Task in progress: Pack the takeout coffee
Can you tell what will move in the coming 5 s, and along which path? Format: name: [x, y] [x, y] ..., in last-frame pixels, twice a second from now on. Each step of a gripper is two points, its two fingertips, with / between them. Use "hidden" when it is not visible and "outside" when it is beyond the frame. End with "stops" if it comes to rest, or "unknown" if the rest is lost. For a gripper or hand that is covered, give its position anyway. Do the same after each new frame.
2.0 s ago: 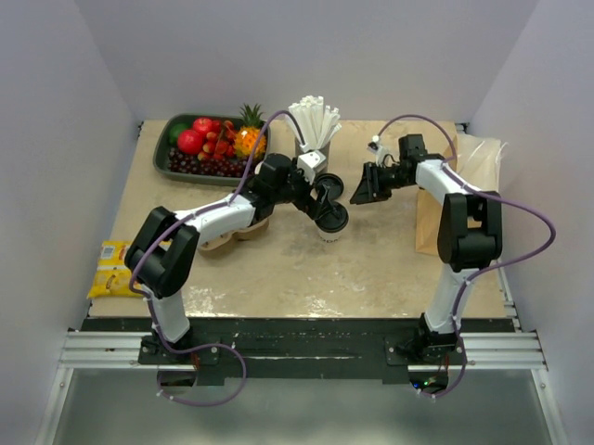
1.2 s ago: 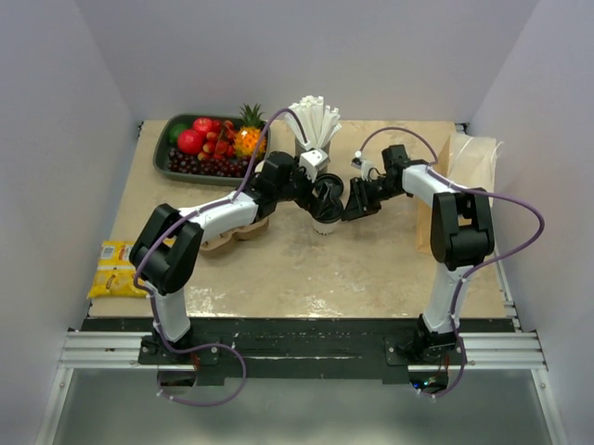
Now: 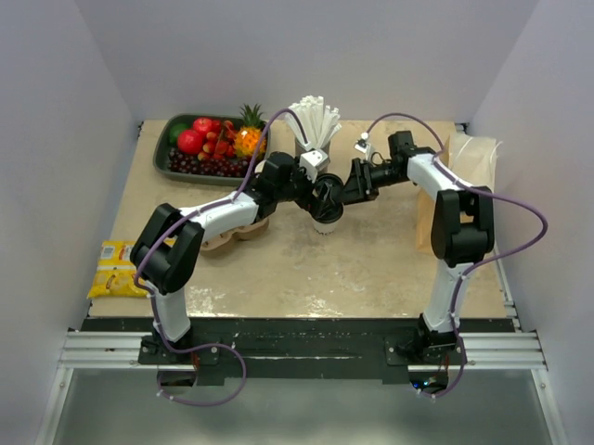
white coffee cup with black lid: [327, 215] [327, 215] [325, 216] [324, 217] [324, 217] [324, 217] [323, 218] [321, 221] [319, 226] [318, 227] [318, 234]
robot's left gripper: [316, 187]/[334, 206] [315, 189]/[332, 208] [316, 197]/[331, 215] [311, 201]/[325, 214] [309, 212]/[322, 214] [310, 212]/[323, 211] [309, 208]/[323, 210] [312, 204]/[325, 207] [312, 201]/[325, 206] [293, 193]/[312, 197] [292, 211]/[310, 214]
robot's right gripper: [336, 201]/[343, 203] [336, 205]/[340, 208] [335, 208]/[338, 211] [335, 209]/[337, 213] [334, 209]/[338, 213] [335, 210]/[338, 213] [334, 209]/[337, 213] [331, 214]/[336, 223] [328, 219]/[333, 227] [325, 204]/[330, 208] [324, 217]/[328, 222]

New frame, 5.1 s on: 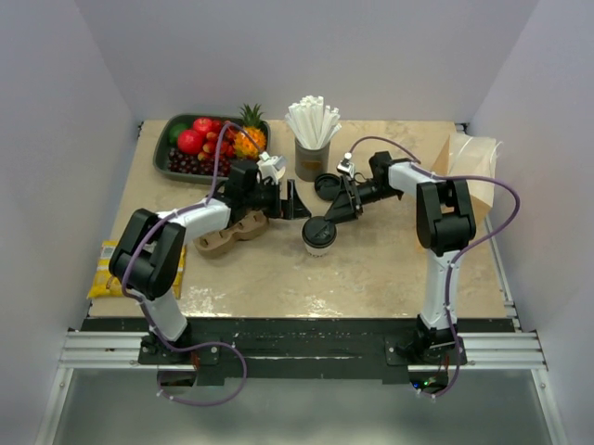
white coffee cup with black lid: [318, 235] [318, 237] [318, 240] [318, 240] [318, 240] [318, 241] [318, 243] [318, 246] stops
robot's left gripper: [292, 212]/[310, 215] [297, 219]/[313, 223] [298, 222]/[313, 227] [297, 214]/[313, 221] [296, 220]/[312, 230] [297, 222]/[312, 231] [299, 226]/[313, 234] [301, 227]/[314, 236] [301, 227]/[314, 236] [299, 223]/[312, 235] [296, 231]/[308, 244]
robot's right gripper: [325, 218]/[327, 223] [327, 224]/[325, 227] [327, 223]/[323, 224] [327, 182]/[338, 176] [322, 210]/[331, 207] [322, 229]/[330, 227] [322, 236]/[328, 236] [322, 239]/[324, 240] [320, 237]/[323, 237] [316, 228]/[322, 229] [312, 232]/[318, 232]

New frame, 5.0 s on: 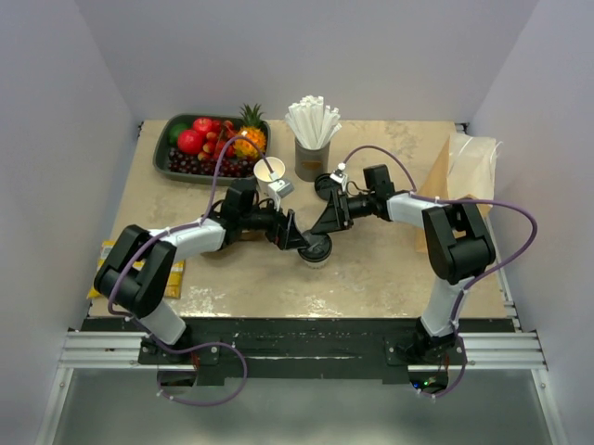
robot's left gripper: [296, 231]/[308, 244] [298, 228]/[309, 242] [301, 215]/[314, 229] [266, 162]/[278, 188] [233, 179]/[244, 200] [215, 199]/[240, 200] [216, 222]/[241, 218] [220, 226]/[241, 222] [223, 224]/[238, 220] stops
robot's right gripper: [312, 232]/[318, 232] [312, 232]/[318, 234] [314, 216]/[319, 209] [331, 187]/[342, 170] [348, 197]/[366, 179] [347, 197]/[368, 185] [349, 198]/[371, 186] [350, 204]/[371, 193] stops

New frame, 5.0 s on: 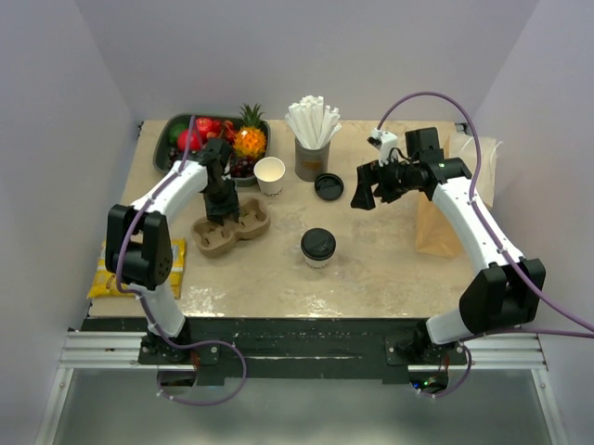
robot's left gripper: [225, 224]/[237, 221] [226, 220]/[238, 217] [231, 219]/[244, 217] [232, 218]/[246, 216] [233, 221]/[245, 219] [233, 220]/[246, 218] [235, 219]/[249, 217] [228, 201]/[251, 203] [232, 188]/[239, 207] [244, 200]/[249, 216] [241, 208]/[247, 224]

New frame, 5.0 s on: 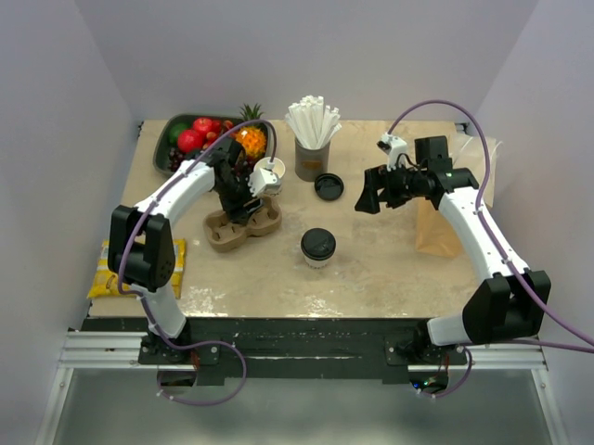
cardboard cup carrier: [242, 222] [242, 222] [242, 222] [242, 222] [242, 222] [242, 222] [242, 221] [242, 214] [260, 190] [290, 184] [317, 195]
robot's left gripper: [241, 208]/[247, 224] [242, 208]/[247, 223] [242, 208]/[247, 223] [242, 209]/[247, 223] [242, 210]/[247, 222] [242, 213]/[247, 223] [242, 215]/[246, 223] [242, 209]/[247, 217] [250, 180]/[255, 188] [309, 180]/[311, 191] [350, 202]/[350, 214]
robot's right gripper: [356, 208]/[377, 199] [357, 207]/[378, 199] [357, 207]/[379, 199] [357, 207]/[379, 199] [357, 207]/[379, 198] [356, 207]/[377, 200] [356, 207]/[377, 200] [356, 207]/[377, 200] [362, 144]/[384, 127] [449, 119]/[489, 112] [486, 144]/[533, 142]

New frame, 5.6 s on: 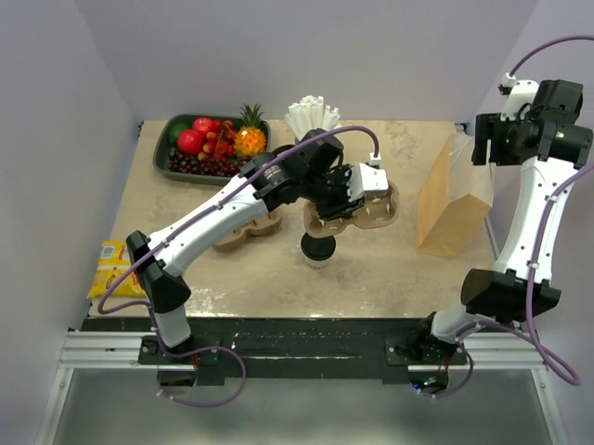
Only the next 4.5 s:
cardboard cup carrier: [352, 209] [345, 197] [341, 190] [340, 188] [339, 190] [342, 178] [349, 152] [392, 190] [396, 199] [391, 198]
brown paper bag: [457, 195] [457, 195] [457, 195] [457, 195] [454, 195] [440, 200] [410, 219] [394, 226] [391, 229] [390, 232]
robot's left gripper: [350, 204]/[352, 216] [340, 191]/[342, 204] [339, 180]/[341, 194] [336, 183]/[339, 196] [334, 187]/[337, 200] [337, 178]/[339, 191] [342, 141]/[346, 156] [394, 188]/[393, 204] [401, 184]/[400, 199] [387, 192]/[385, 205]
robot's right gripper: [475, 158]/[506, 156] [469, 157]/[473, 156] [448, 160]/[463, 153] [488, 151]/[510, 151] [489, 154]/[491, 154] [466, 145]/[467, 144] [432, 166]/[432, 165] [424, 177]/[424, 176] stops

